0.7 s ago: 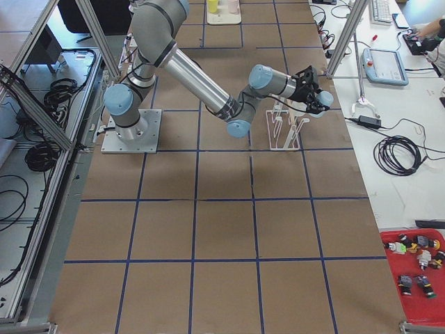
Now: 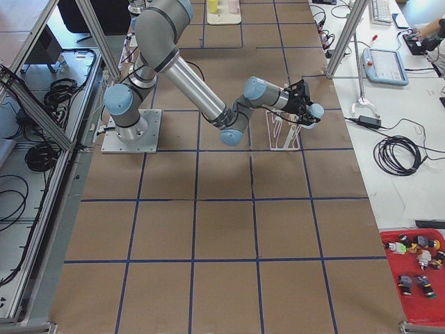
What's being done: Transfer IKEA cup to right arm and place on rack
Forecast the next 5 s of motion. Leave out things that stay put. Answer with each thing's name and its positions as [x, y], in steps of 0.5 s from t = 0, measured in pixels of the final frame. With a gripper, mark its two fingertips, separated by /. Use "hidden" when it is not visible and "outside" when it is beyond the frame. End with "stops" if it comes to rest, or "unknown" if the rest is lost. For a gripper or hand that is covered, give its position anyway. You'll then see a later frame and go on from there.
light blue cup: [312, 116] [308, 122] [305, 127] stops
robot's right gripper: [317, 107]/[319, 121] [314, 107]/[316, 123] [316, 102]/[319, 121] [313, 88]/[315, 107] [294, 78]/[293, 97] [263, 60]/[260, 77] [246, 45]/[245, 59] [246, 43]/[245, 56] [241, 43]/[241, 56] stops

